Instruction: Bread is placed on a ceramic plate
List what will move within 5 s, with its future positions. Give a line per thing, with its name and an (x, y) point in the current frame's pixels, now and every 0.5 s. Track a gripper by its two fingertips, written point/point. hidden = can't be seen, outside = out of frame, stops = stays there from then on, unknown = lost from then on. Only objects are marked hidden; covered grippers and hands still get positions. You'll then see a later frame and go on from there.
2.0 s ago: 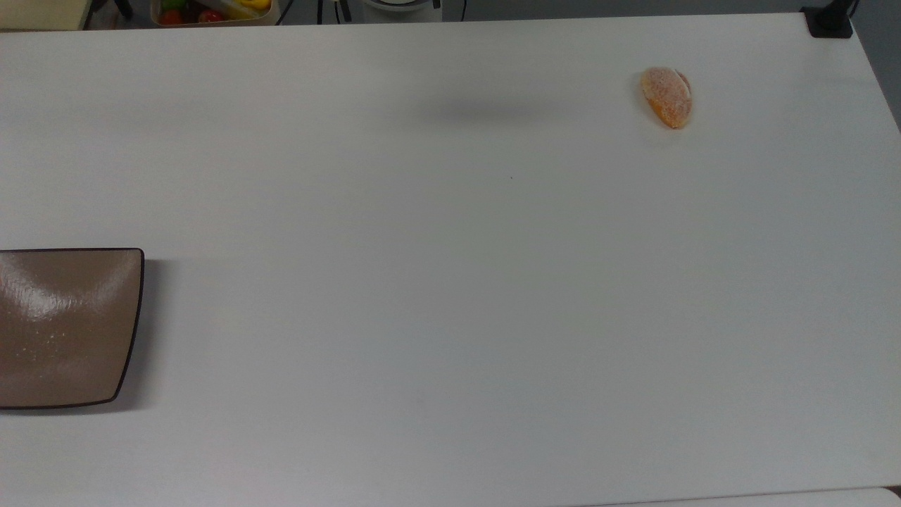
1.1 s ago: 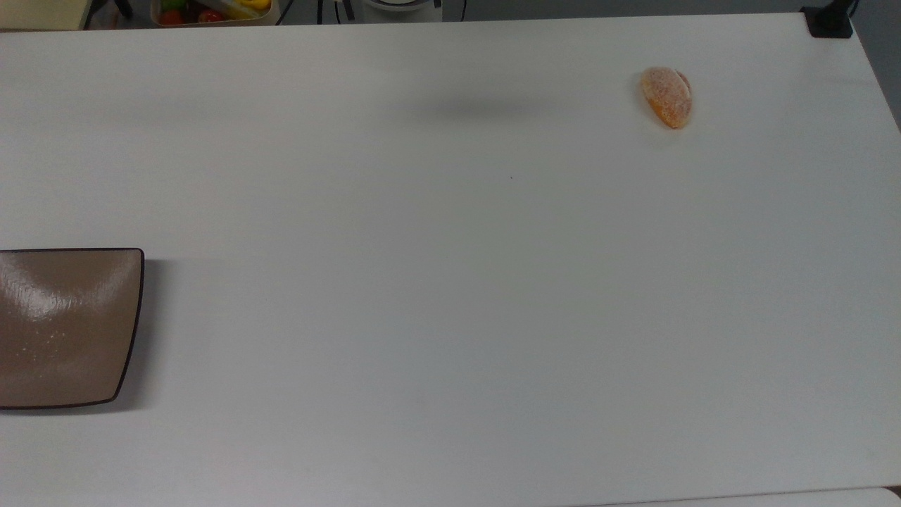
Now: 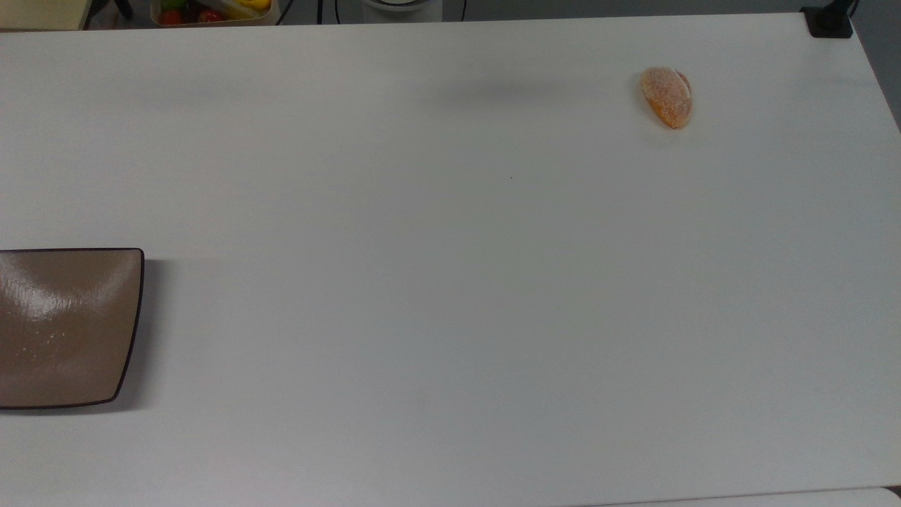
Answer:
oval bread roll: (667, 97) (667, 97) (667, 97) (667, 97) (667, 97) (668, 98) (671, 98) (674, 93) (647, 57) (554, 19) (419, 22)
black two-finger gripper: outside outside (634, 16)/(698, 3) (655, 67)/(714, 48) (646, 91)/(701, 76) (643, 101)/(693, 87) (651, 99)/(688, 86) (660, 91)/(687, 81) (631, 49)/(659, 40) (537, 8)/(568, 5) (401, 8)/(433, 7)

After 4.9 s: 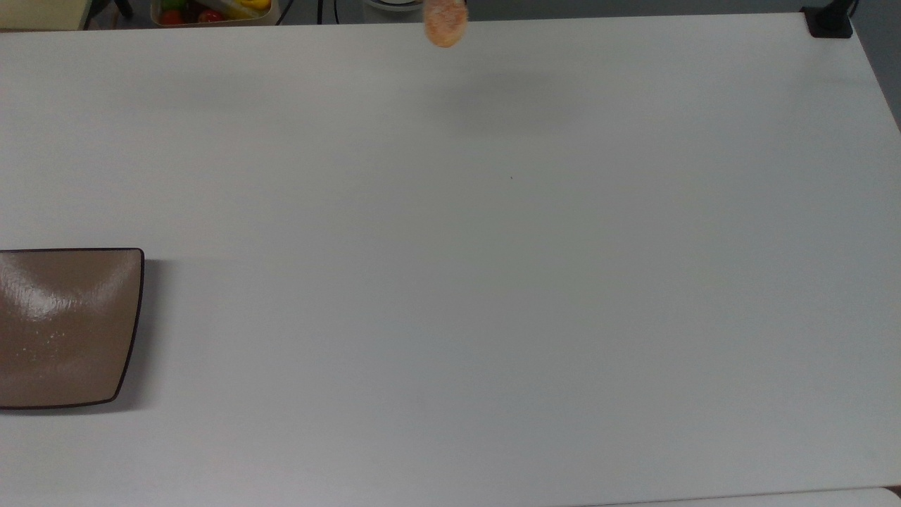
oval bread roll: (445, 13) (307, 67) (181, 165) (88, 256) (48, 302) (49, 314) (58, 326) (65, 334) stops
black two-finger gripper: (428, 0)/(460, 0) (286, 50)/(318, 43) (160, 149)/(194, 144) (68, 239)/(107, 241) (31, 282)/(71, 290) (27, 294)/(73, 303) (17, 304)/(87, 311) (3, 303)/(77, 311) (0, 241)/(60, 247) (106, 72)/(196, 69) outside

